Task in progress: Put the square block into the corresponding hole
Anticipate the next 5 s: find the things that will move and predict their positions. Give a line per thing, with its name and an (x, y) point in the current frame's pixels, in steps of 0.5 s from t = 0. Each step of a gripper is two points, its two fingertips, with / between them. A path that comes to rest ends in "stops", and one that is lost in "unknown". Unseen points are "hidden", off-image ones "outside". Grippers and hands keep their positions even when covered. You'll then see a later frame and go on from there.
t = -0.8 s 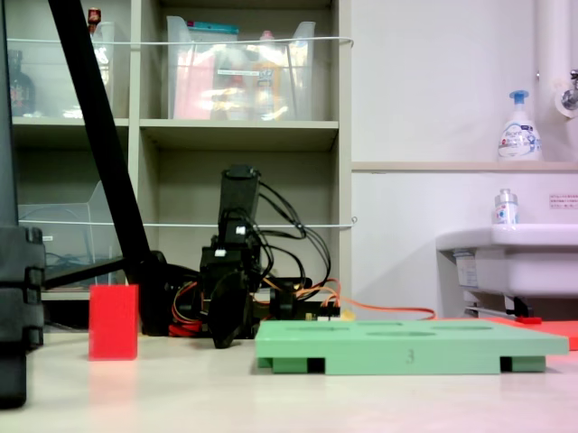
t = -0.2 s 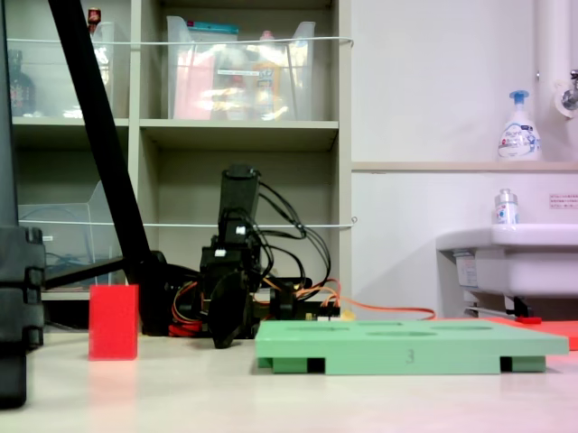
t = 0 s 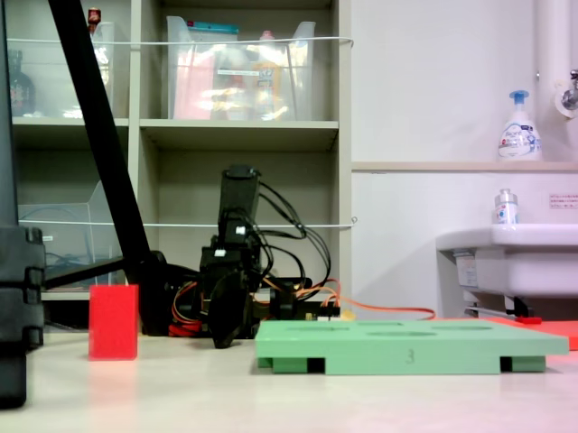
red square block: (114, 322) (114, 322) (114, 322) (114, 322) (114, 322) (116, 322) (126, 322) (133, 318) (180, 244) (353, 239) (361, 258)
black robot gripper: (219, 345)/(224, 347) (188, 298)/(212, 307) (157, 251)/(201, 267) (123, 226)/(188, 247) (91, 271)/(171, 293) (71, 302)/(156, 326) (80, 318)/(152, 327) (103, 321)/(161, 324) (152, 242)/(208, 251) (325, 244)/(377, 240) (334, 261)/(386, 260)

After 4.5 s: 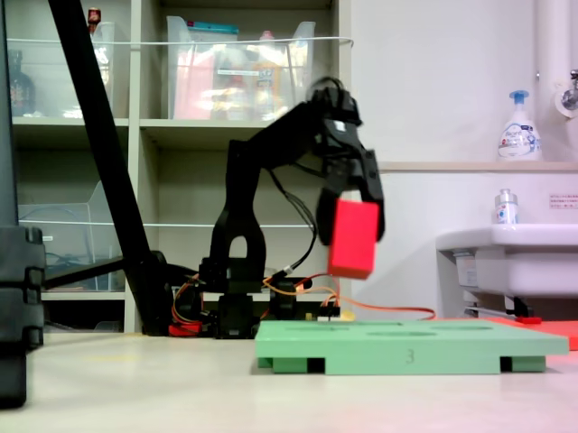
red square block: (353, 239) (361, 258) (369, 276) (376, 294) (384, 305) (381, 315) stops
black robot gripper: (325, 244)/(377, 240) (334, 261)/(386, 260) (343, 278)/(394, 280) (351, 293)/(402, 298) (358, 304)/(409, 308) (337, 294)/(409, 319) (309, 194)/(397, 212) (229, 89)/(254, 85) (226, 207)/(232, 203) (241, 345)/(246, 347) (241, 345)/(246, 347)

